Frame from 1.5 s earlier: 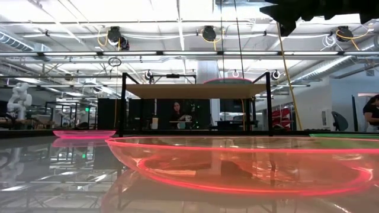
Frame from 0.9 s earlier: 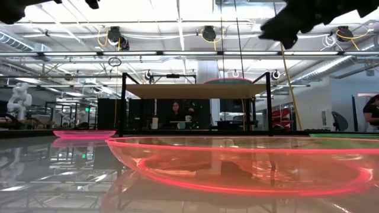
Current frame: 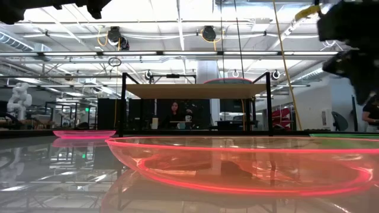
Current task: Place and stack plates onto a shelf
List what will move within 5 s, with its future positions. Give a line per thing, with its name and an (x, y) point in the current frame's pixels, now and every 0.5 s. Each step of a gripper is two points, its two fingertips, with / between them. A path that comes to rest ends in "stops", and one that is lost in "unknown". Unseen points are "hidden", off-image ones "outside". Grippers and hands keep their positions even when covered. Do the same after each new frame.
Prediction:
green translucent plate: (352, 139) (352, 139) (353, 139) (345, 123) (313, 75) (263, 17) (212, 12) (176, 47) (169, 74) (168, 81) (168, 83)
robot's left gripper: outside outside outside outside outside outside outside outside outside outside (135, 14)/(135, 7)
robot's right gripper: (377, 99)/(360, 103) outside outside outside (354, 16)/(354, 16) outside outside (178, 25)/(178, 25) (167, 68)/(167, 68) (167, 70)/(168, 72) (191, 34)/(190, 39)

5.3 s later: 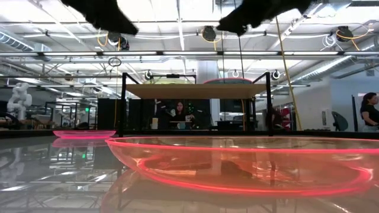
robot's left gripper: (136, 34)/(138, 32) (108, 85)/(109, 89) (99, 105)/(100, 110) (92, 116)/(92, 122) (99, 102)/(100, 105) (95, 107)/(95, 111) (88, 123)/(88, 131) (88, 126)/(89, 133) (88, 130)/(88, 132) (99, 111)/(99, 111) (83, 126)/(85, 133)
robot's right gripper: (221, 22)/(217, 28) (250, 23)/(245, 30) (251, 23)/(247, 30) (250, 26)/(246, 33) (251, 30)/(246, 37) (249, 34)/(245, 39) (249, 34)/(245, 39) (249, 34)/(245, 40) stops

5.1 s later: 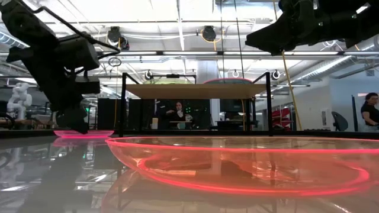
pink translucent plate: (84, 134) (82, 134) (80, 134) (89, 100) (110, 66) (145, 69) (167, 75) (168, 83) stops
robot's left gripper: (84, 126)/(86, 133) (80, 134)/(84, 141) (88, 135)/(88, 135) (97, 94)/(97, 94) (113, 33)/(113, 33) (163, 33)/(163, 33) (168, 67)/(168, 69) (167, 40)/(170, 41) (147, 3)/outside (143, 6)/(145, 0) (143, 5)/outside
robot's right gripper: (247, 38)/(245, 43) (247, 38)/(245, 43) (247, 38)/(245, 43) (248, 41)/(246, 46) (248, 41)/(246, 46) (247, 36)/(245, 42) (247, 38)/(245, 43) (249, 37)/(246, 43) (272, 12)/(259, 22) (279, 92)/(266, 103) (250, 114)/(236, 125)

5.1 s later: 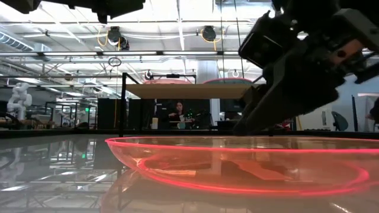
orange translucent plate: (250, 164) (249, 163) (248, 162) (256, 120) (271, 141) (226, 90) (184, 56) (172, 53) (170, 65) (168, 82) (168, 82)
robot's left gripper: (143, 5)/outside (143, 8)/(145, 1) (144, 7)/(145, 1) (144, 8)/(145, 2) (144, 9)/(145, 2) (144, 9)/(145, 2) (143, 8)/(145, 2) (144, 8)/(146, 3) (144, 9)/(146, 4) (145, 9)/(146, 3) (131, 43)/(127, 35)
robot's right gripper: (249, 123)/(236, 132) (241, 129)/(234, 138) (244, 143)/(238, 152) (244, 149)/(242, 152) (240, 130)/(240, 131) (218, 53)/(218, 53) (193, 53)/(193, 53) (191, 40)/(191, 40) (183, 67)/(183, 67) (182, 59)/(186, 64) (205, 15)/(205, 23)

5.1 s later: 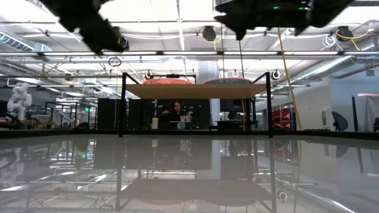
green translucent plate: hidden hidden hidden hidden (4, 119) (3, 132) (2, 141) (2, 142) (2, 110) (39, 53) (127, 31)
robot's left gripper: (124, 50)/(118, 40) (88, 81)/(78, 71) (43, 113)/(30, 103) outside outside outside outside outside outside outside (152, 27)/(152, 27)
robot's right gripper: (215, 9)/(213, 18) (251, 21)/(245, 29) (264, 14)/(257, 24) (263, 18)/(256, 28) (263, 20)/(256, 30) (262, 21)/(256, 31) (262, 21)/(256, 31) (262, 23)/(256, 33) (262, 23)/(256, 33) (261, 24)/(255, 34) (261, 15)/(256, 25)

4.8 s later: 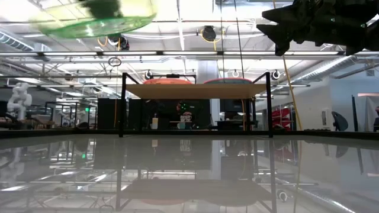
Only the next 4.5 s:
green translucent plate: (95, 16) (176, 54) (173, 64) (170, 74) (168, 80) stops
robot's left gripper: (115, 32)/(115, 32) (161, 53)/(161, 53) (160, 76)/(161, 75) (149, 49)/(153, 43) outside (95, 20)/(95, 20) (94, 42)/(94, 42) (97, 55)/(97, 55) stops
robot's right gripper: (261, 15)/(256, 26) (262, 14)/(256, 25) (261, 16)/(256, 26) (268, 8)/(260, 19) (281, 29)/(278, 35) (282, 51)/(282, 51) (285, 60)/(285, 60) (287, 64)/(287, 64) stops

